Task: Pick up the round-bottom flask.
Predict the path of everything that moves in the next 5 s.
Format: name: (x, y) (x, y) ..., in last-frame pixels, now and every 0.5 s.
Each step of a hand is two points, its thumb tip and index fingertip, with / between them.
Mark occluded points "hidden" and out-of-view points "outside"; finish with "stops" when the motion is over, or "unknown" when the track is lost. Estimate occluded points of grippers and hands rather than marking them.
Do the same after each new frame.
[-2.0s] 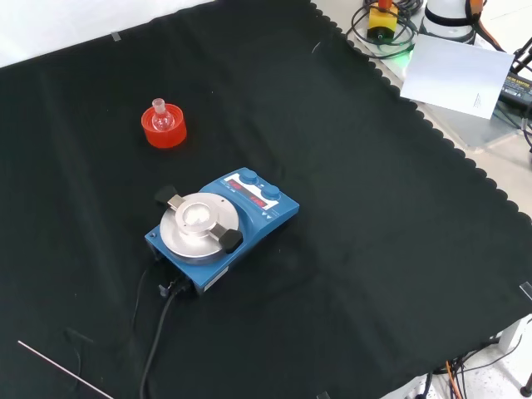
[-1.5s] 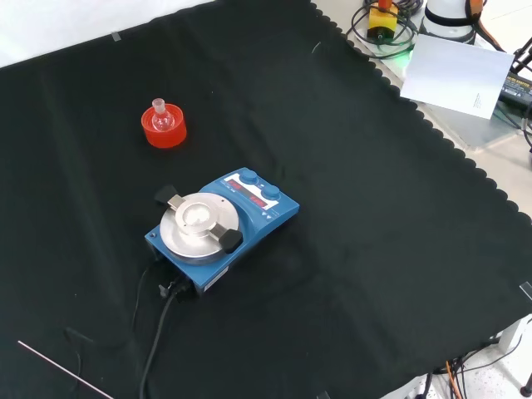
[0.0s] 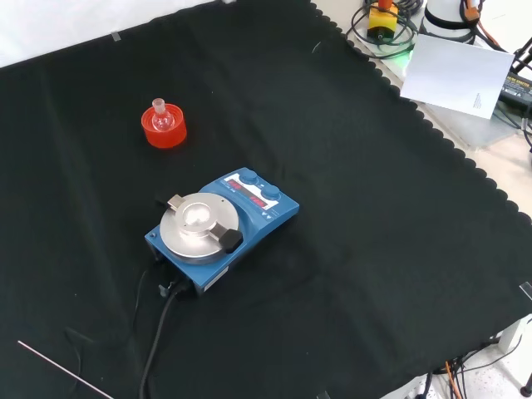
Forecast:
white five-fingered robot hand: outside (198, 32)/(146, 14) (184, 54)/(135, 36) (179, 76)/(132, 60) (177, 99)/(132, 85) (176, 107)/(132, 94) (171, 107)/(130, 95) (171, 109)/(132, 98) (172, 112)/(134, 101) (170, 111)/(135, 103) (167, 110)/(136, 104)

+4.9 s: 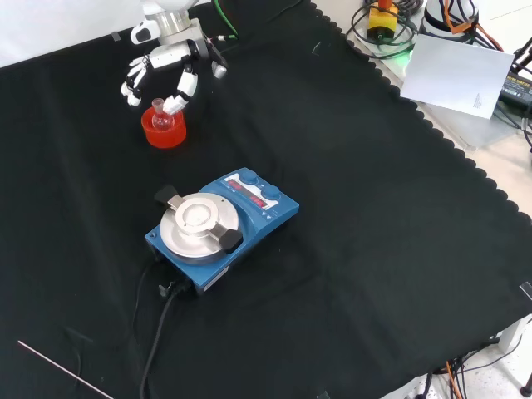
white five-fingered robot hand: (167, 111)/(136, 104) (166, 110)/(138, 104) (165, 109)/(140, 104) (165, 110)/(141, 105) (168, 113)/(149, 106) (164, 107)/(155, 102) (165, 110)/(147, 104) (167, 116)/(137, 107) (169, 120)/(143, 112) (168, 121)/(150, 114) (167, 114)/(150, 105)

